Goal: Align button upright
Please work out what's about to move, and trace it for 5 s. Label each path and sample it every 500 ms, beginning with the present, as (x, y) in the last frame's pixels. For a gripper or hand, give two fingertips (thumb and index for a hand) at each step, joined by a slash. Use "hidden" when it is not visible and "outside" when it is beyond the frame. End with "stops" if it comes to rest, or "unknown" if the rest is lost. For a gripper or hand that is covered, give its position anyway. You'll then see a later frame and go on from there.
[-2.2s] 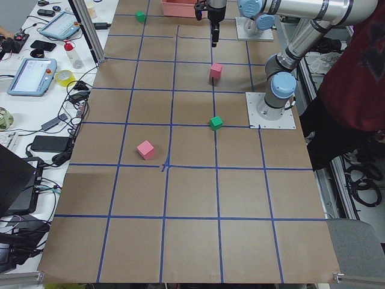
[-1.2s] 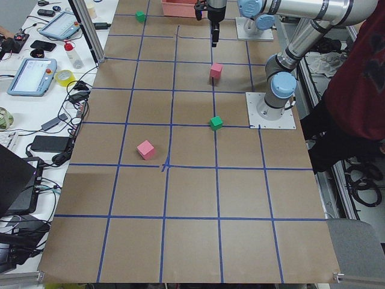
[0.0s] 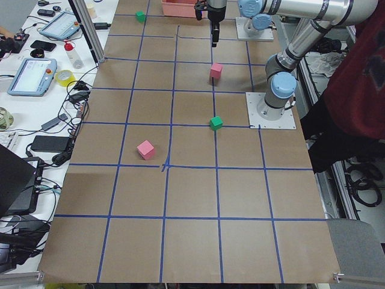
robot's right gripper: outside outside outside outside (183, 4)/outside (185, 7)/outside (186, 9)/(187, 3) (185, 5)/(185, 1) outside outside (169, 3)/outside

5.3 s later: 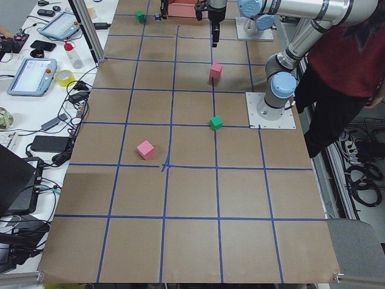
yellow-capped black push button: (161, 17) (161, 34) (162, 52) (163, 59) (163, 61) stops
hand of person in red on the right: (368, 102)/(365, 107) (360, 94)/(356, 98) (352, 85)/(348, 90) (333, 68)/(335, 72) (329, 60)/(332, 64) (332, 59)/(335, 62) (333, 58)/(337, 61) (334, 58)/(338, 62) (334, 60)/(336, 65) (339, 55)/(341, 60) (346, 46)/(349, 51)
robot's right gripper: (167, 19)/(168, 15) (167, 45)/(168, 41) (167, 58)/(169, 54) (168, 62)/(170, 58) (168, 63)/(172, 57) (168, 47)/(173, 39) (173, 16)/(177, 8) outside outside outside outside

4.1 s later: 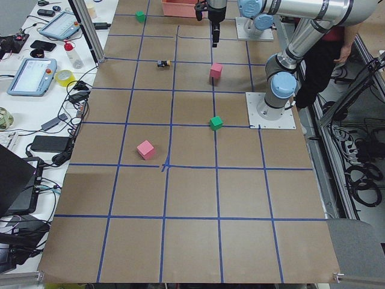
hand of person in red on the right: (334, 61)/(336, 66) (341, 52)/(343, 57) (348, 44)/(351, 48) outside outside outside outside outside outside outside outside
robot's left gripper: (214, 48)/(213, 36) (214, 48)/(213, 36) (214, 48)/(213, 36) (214, 48)/(213, 36) (214, 48)/(213, 36) (214, 50)/(213, 38) (211, 54)/(210, 41) (205, 55)/(204, 43) (194, 47)/(195, 35) (187, 38)/(189, 26) (191, 43)/(189, 32)

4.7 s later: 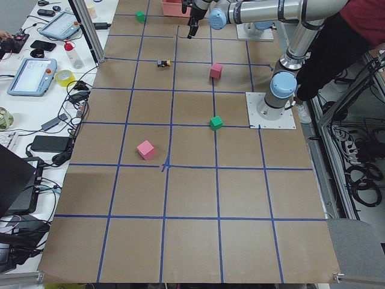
hand of operator on the left: (5, 40)/(13, 37) (5, 40)/(13, 37) (5, 40)/(13, 37) (5, 40)/(13, 37) (7, 36)/(15, 33) (26, 7)/(34, 4) (26, 5)/(33, 3) (25, 4)/(32, 2) outside outside outside
robot's left gripper: (189, 39)/(189, 27) (190, 47)/(187, 35) (184, 53)/(181, 41) (178, 59)/(177, 48) (178, 62)/(178, 52) (175, 60)/(175, 50) (169, 63)/(169, 54) (166, 66)/(167, 56) (167, 67)/(167, 59) (165, 65)/(165, 61) (165, 63)/(165, 58)

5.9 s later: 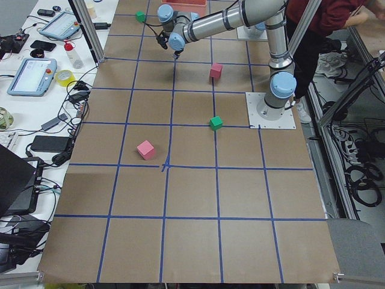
hand of person in red on the right: (362, 12)/(368, 14) (349, 46)/(354, 49) (336, 79)/(341, 83) (324, 113)/(327, 118) outside outside outside (325, 190)/(321, 193) (331, 183)/(329, 183) (338, 174)/(339, 170) (343, 168)/(346, 162)
robot's left gripper: (181, 53)/(178, 49) (179, 53)/(175, 49) (179, 55)/(175, 51) (179, 55)/(175, 51) (177, 57)/(170, 47) (181, 47)/(178, 36) (180, 37)/(182, 26) (174, 41)/(177, 29) (172, 41)/(177, 30) (175, 40)/(180, 29) (177, 42)/(178, 30)

